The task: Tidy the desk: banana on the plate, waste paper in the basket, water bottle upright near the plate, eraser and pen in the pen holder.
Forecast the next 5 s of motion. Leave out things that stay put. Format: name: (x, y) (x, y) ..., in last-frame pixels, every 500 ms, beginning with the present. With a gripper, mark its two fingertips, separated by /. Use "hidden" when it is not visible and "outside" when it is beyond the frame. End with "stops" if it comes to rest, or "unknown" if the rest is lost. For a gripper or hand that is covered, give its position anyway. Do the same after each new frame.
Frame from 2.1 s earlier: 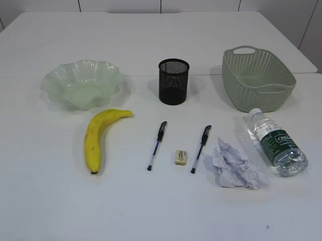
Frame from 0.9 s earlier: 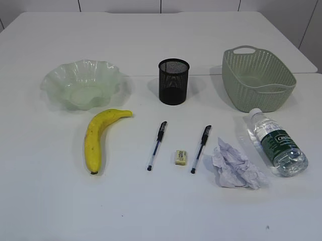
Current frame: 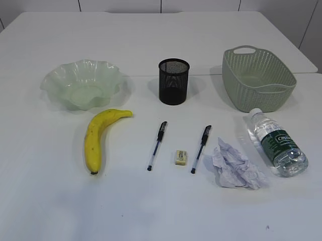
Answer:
yellow banana: (97, 135) (97, 135) (97, 135) (97, 135) (97, 135) (97, 135) (98, 136) (99, 138) (99, 135) (96, 111) (90, 66)
robot's left gripper: outside outside (34, 34)/(55, 36) (79, 75)/(100, 74) (96, 118)/(113, 119) (91, 116)/(115, 117) (91, 131)/(115, 132) (94, 138)/(113, 138) (97, 139)/(107, 140) (92, 115)/(103, 115) (91, 66)/(102, 65)

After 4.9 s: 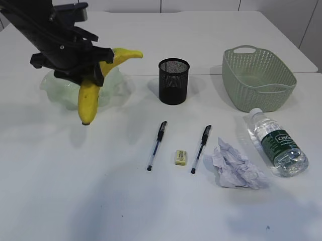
yellow banana: (98, 78) (68, 28) (81, 40) (83, 58) (83, 65) (86, 77) stops
robot's left gripper: (93, 80)/(105, 80) (66, 27)/(76, 24) (84, 43)/(91, 38) (81, 63)/(88, 57) (82, 66)/(89, 59) (81, 70)/(93, 60) (68, 48)/(82, 39) (34, 52)/(51, 50) (9, 87)/(28, 85) outside outside

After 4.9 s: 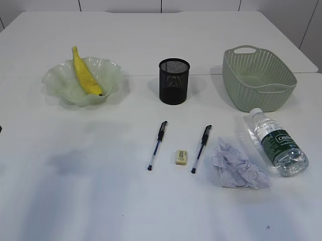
crumpled white paper: (236, 168) (236, 168) (236, 168) (236, 168) (236, 168) (236, 169) (237, 167) (235, 137) (238, 101) (248, 81) (258, 60)
robot's left gripper: outside outside outside outside outside/(0, 135) outside outside/(0, 148) outside/(0, 148) outside/(0, 148) outside/(2, 142) outside/(3, 140)
robot's right gripper: outside (272, 68)/(295, 58) (229, 127)/(247, 116) (222, 146)/(242, 133) (219, 158)/(238, 145) (219, 164)/(235, 153) (229, 161)/(230, 160) (227, 139)/(227, 139) (239, 72)/(239, 72) (277, 47)/(277, 47) (262, 45)/(262, 45)

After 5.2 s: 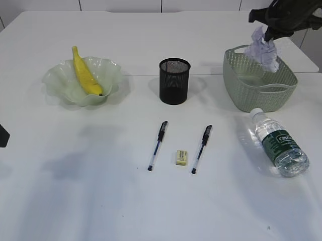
crumpled white paper: (263, 50) (256, 63) (247, 78) stops
robot's left gripper: outside/(4, 140) outside/(5, 144) outside/(5, 144) outside/(5, 145) outside/(4, 147) outside/(4, 148) outside/(4, 148) outside/(6, 141) stops
robot's right gripper: (269, 38)/(269, 38) (263, 43)/(268, 44) (259, 41)/(273, 44) (275, 13)/(291, 16) (286, 29)/(304, 31) (301, 98)/(320, 98) (279, 99)/(301, 98) (264, 111)/(286, 110) (257, 120)/(278, 120) (253, 125)/(276, 124) (252, 129)/(275, 127)

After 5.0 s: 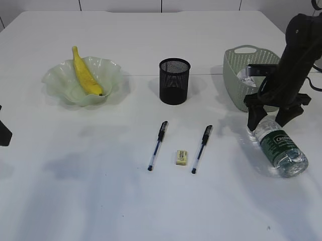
water bottle with green label: (278, 145) (277, 145) (277, 138) (278, 126) (284, 121) (290, 115) (290, 123) (265, 116) (212, 74) (185, 62) (177, 57)
robot's left gripper: outside/(7, 139) outside/(6, 139) outside/(6, 139) outside/(6, 139) outside/(6, 139) outside/(6, 139) outside/(6, 139) outside/(6, 139) outside/(6, 139) outside/(7, 134) outside/(15, 119)
robot's right gripper: (252, 129)/(275, 127) (252, 131)/(273, 130) (252, 131)/(270, 131) (256, 113)/(274, 113) (263, 88)/(282, 89) (277, 65)/(298, 67) (265, 104)/(286, 100) (241, 102)/(259, 94) (193, 56)/(208, 49) (168, 41)/(181, 35) (161, 34)/(173, 28)

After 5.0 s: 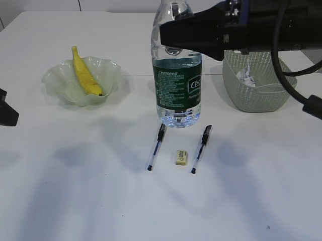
water bottle with green label: (177, 57) (177, 57) (177, 57) (176, 55) (175, 53) (174, 55) (166, 64) (150, 73) (142, 75) (137, 70) (122, 62)
robot's left gripper: outside/(15, 119) outside/(16, 76) (19, 42)/(36, 43) (80, 59)/(93, 62) (126, 76)/(136, 84) (139, 75)/(159, 92) (147, 78)/(167, 92) (155, 76)/(177, 99) (160, 79)/(176, 98) (159, 74)/(173, 90) (145, 69)/(161, 81)
robot's right gripper: (161, 34)/(173, 28) (161, 34)/(173, 28) (161, 34)/(173, 27) (161, 34)/(173, 27) (161, 27)/(172, 23) (160, 29)/(169, 24) (156, 34)/(164, 28) (127, 49)/(136, 39) (122, 52)/(131, 41) (121, 51)/(133, 39) (131, 58)/(147, 44)

